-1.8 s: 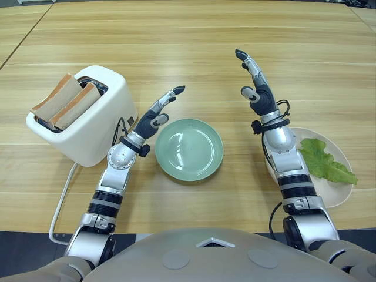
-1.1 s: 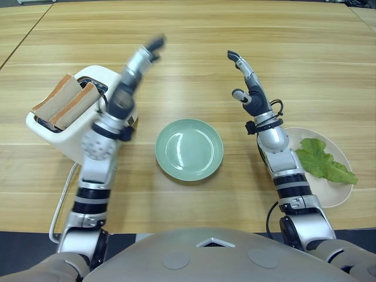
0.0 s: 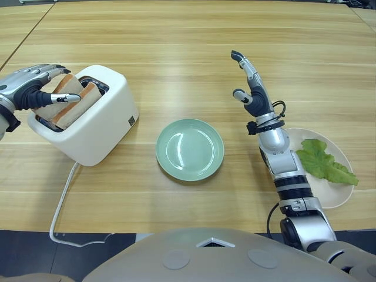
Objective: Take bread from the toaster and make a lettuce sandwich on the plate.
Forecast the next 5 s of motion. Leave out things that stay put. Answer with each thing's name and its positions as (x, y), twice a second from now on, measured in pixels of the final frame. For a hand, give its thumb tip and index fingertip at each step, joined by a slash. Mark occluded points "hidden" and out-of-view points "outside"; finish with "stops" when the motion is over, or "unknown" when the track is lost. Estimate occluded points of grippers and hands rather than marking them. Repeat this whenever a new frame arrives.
bread slice: (64, 103) (62, 87) (60, 71) (68, 64) (119, 98) (170, 131) (199, 149) (196, 144) stops
bread slice: (81, 112) (77, 113) (73, 113) (70, 114) stops
green lettuce leaf: (323, 163) (323, 163) (323, 163) (323, 163) (322, 165) (321, 166) (319, 172) (318, 181) (318, 181) (313, 189) (313, 187)
green plate: (190, 149) (190, 149) (190, 149) (191, 149) (191, 150) (192, 151) (195, 149) (197, 146) stops
beige plate: (310, 168) (310, 168) (310, 168) (309, 168) (309, 170) (308, 171) (306, 176) (304, 182) (304, 182) (300, 187) (301, 183)
left robot hand: (81, 98)/(70, 72) (73, 78)/(63, 55) (65, 59)/(57, 38) (69, 51)/(63, 32) (121, 84)/(118, 68) (173, 118)/(173, 105) (204, 133)/(206, 123) (204, 123)/(206, 115) (202, 119)/(205, 110) (203, 116)/(206, 107) (204, 115)/(208, 106)
right robot hand: (234, 93)/(231, 52) (234, 93)/(231, 52) (233, 93)/(231, 53) (238, 97)/(237, 59) (265, 117)/(268, 89) (291, 136)/(299, 118) (307, 151)/(318, 139) (307, 151)/(319, 134) (306, 156)/(313, 135) (311, 172)/(311, 159) (316, 164)/(314, 156)

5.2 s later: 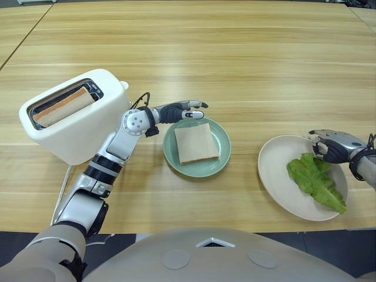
green lettuce leaf: (316, 182) (321, 166) (321, 165) (321, 163) (321, 163) (323, 157) (270, 142) (227, 144) (208, 145) (201, 146) (199, 146)
beige plate: (303, 178) (309, 164) stops
left robot hand: (204, 115)/(208, 106) (202, 115)/(206, 106) (202, 115)/(206, 106) (201, 115)/(206, 105) (202, 115)/(206, 106) (203, 116)/(208, 106) (194, 79)/(199, 65) (156, 13)/(165, 11) (145, 2)/(154, 0) (145, 24)/(144, 0) (106, 87)/(94, 56)
right robot hand: (317, 156)/(315, 149) (309, 143)/(310, 130) (302, 151)/(305, 135) (294, 160)/(300, 139) (301, 156)/(308, 133) (313, 140)/(309, 135) (269, 135)/(260, 123) (218, 138)/(206, 132) (197, 140)/(185, 134) (191, 141)/(174, 119) (195, 130)/(177, 93)

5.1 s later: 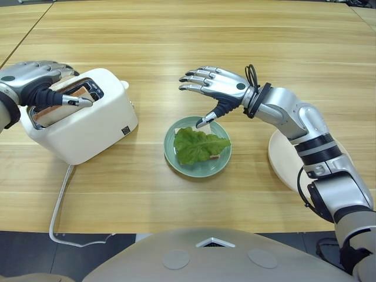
bread slice: (196, 144) (196, 144) (196, 144) (196, 144) (196, 144) (196, 144) (197, 143) (197, 141) (198, 135) (198, 129) (199, 123)
bread slice: (70, 114) (68, 102) (86, 31) (170, 97) (201, 128) (197, 134) (196, 134) (196, 134) (198, 129) (200, 122) (202, 116)
green lettuce leaf: (199, 146) (199, 146) (199, 146) (199, 146) (199, 147) (198, 147) (197, 146) (196, 144) (197, 138) (198, 131) (199, 125)
green plate: (197, 146) (197, 146) (197, 146) (197, 146) (197, 146) (197, 146) (196, 145) (196, 143) (197, 137) (197, 130) (198, 124)
left robot hand: (92, 103)/(79, 74) (79, 93)/(77, 76) (91, 9)/(81, 0) (177, 81)/(174, 69) (209, 115)/(209, 103) (205, 122)/(206, 111) (203, 121)/(203, 111) (196, 43)/(198, 30) (188, 64)/(191, 52) (180, 114)/(184, 106) (174, 155)/(178, 149)
right robot hand: (196, 126)/(179, 88) (204, 125)/(189, 89) (208, 119)/(195, 83) (236, 112)/(230, 76) (254, 124)/(236, 82) (258, 148)/(222, 101) (233, 170)/(207, 139) (226, 174)/(204, 145) (224, 169)/(206, 147) (221, 164)/(210, 148) (219, 160)/(212, 150)

